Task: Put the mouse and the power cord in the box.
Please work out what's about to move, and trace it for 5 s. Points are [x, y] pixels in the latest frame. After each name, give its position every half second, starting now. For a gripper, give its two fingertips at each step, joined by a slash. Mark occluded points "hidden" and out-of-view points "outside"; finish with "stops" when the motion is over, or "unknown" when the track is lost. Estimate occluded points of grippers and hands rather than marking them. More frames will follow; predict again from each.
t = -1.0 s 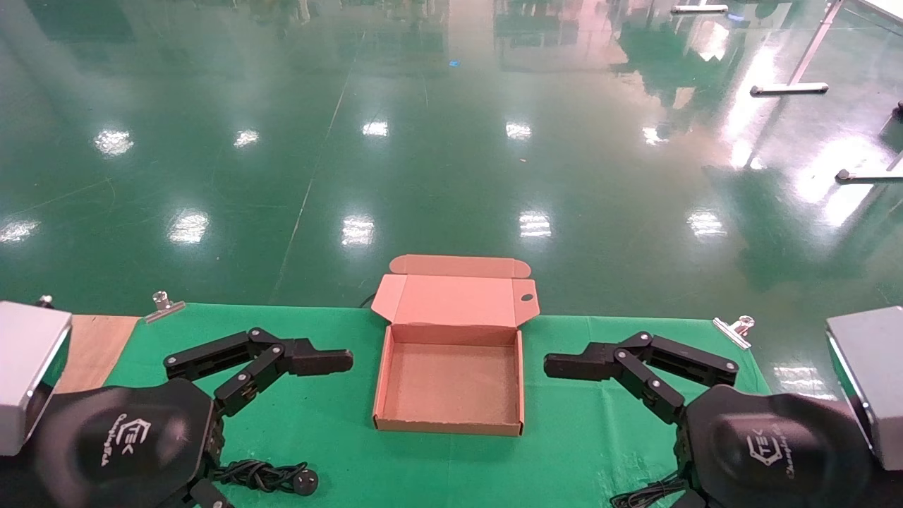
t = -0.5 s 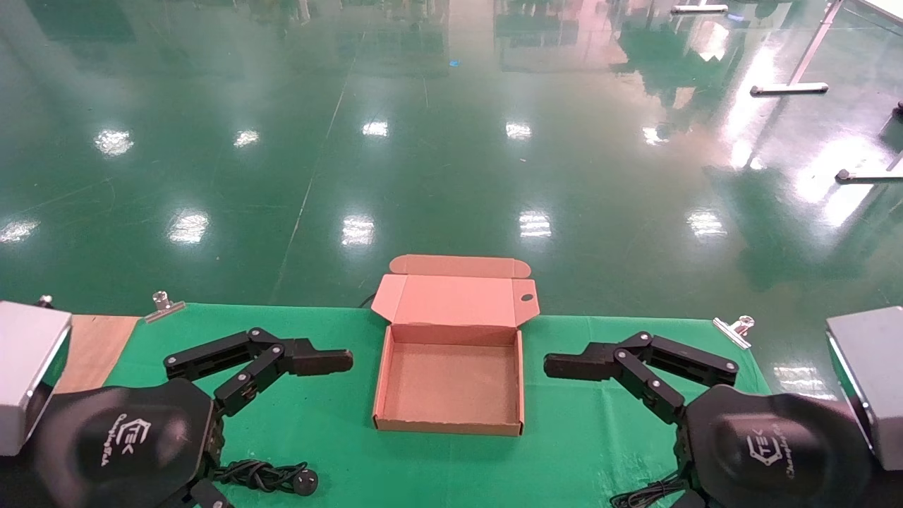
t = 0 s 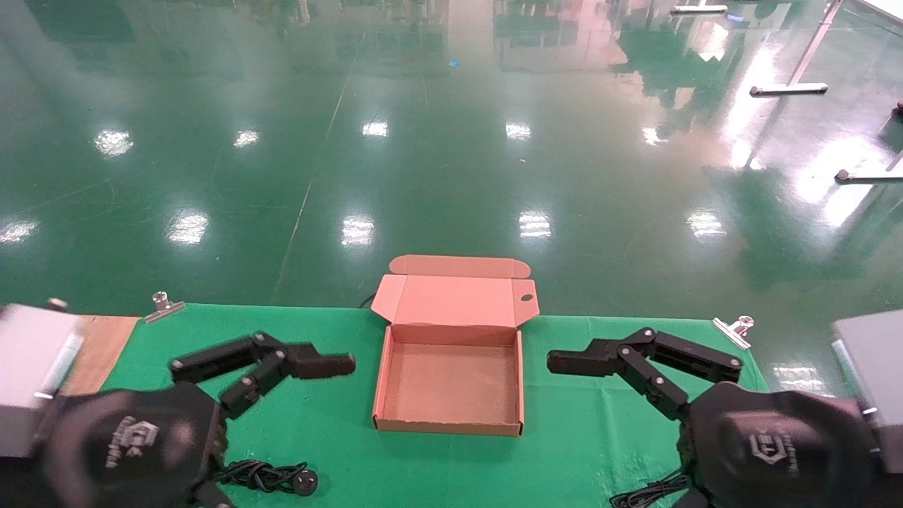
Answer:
black bundled power cord: [255, 477] [255, 477] [255, 477] [255, 477] [255, 477] [256, 477] [259, 477] [282, 435] [321, 365] [360, 316] [400, 281]
black wired mouse: hidden hidden [772, 498] [772, 498] [772, 498] [771, 498] [768, 499] [707, 463] [608, 401] [566, 368] [560, 352]
robot's left gripper: outside/[348, 400] outside/[299, 455] [236, 507]/[243, 448] [257, 498]/[262, 441] [256, 495]/[261, 441] [256, 498]/[261, 454] [256, 495]/[259, 473] [260, 466]/[262, 451] [303, 388]/[305, 374] [376, 296]/[378, 282] [417, 271]/[417, 257]
robot's right gripper: outside/[555, 421] outside/[610, 465] outside/[642, 448] outside/[628, 457] outside/[633, 460] outside/[637, 471] [647, 507]/[640, 492] [634, 473]/[632, 468] [607, 385]/[606, 380] [544, 290]/[543, 285] [526, 283]/[525, 278]

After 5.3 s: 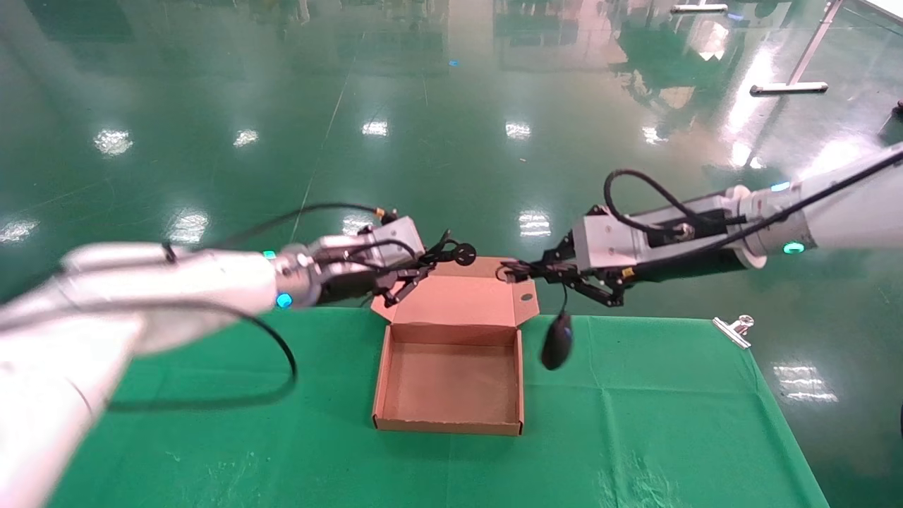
black bundled power cord: [425, 260] [439, 309] [450, 349] [443, 370] stops
black wired mouse: [557, 343] [582, 345] [595, 343] [555, 373] [470, 353] [444, 374] [418, 395] [419, 391] [419, 395] [416, 405] [416, 405]
robot's left gripper: [427, 278]/[424, 266] [446, 344]/[443, 333] [453, 355]/[449, 342] [445, 346]/[436, 320] [352, 345]/[333, 305] [279, 382]/[253, 336] [275, 406]/[250, 359] [282, 415]/[260, 367] [287, 412]/[264, 364] [318, 396]/[293, 345] [342, 387]/[319, 327]
robot's right gripper: [539, 288]/[538, 284] [562, 306]/[561, 302] [568, 304]/[568, 299] [531, 314]/[530, 309] [466, 314]/[465, 309] [405, 333]/[404, 329] [424, 370]/[424, 366] [452, 395]/[452, 390] [450, 404]/[447, 389] [435, 443]/[438, 403] [433, 454]/[448, 392]

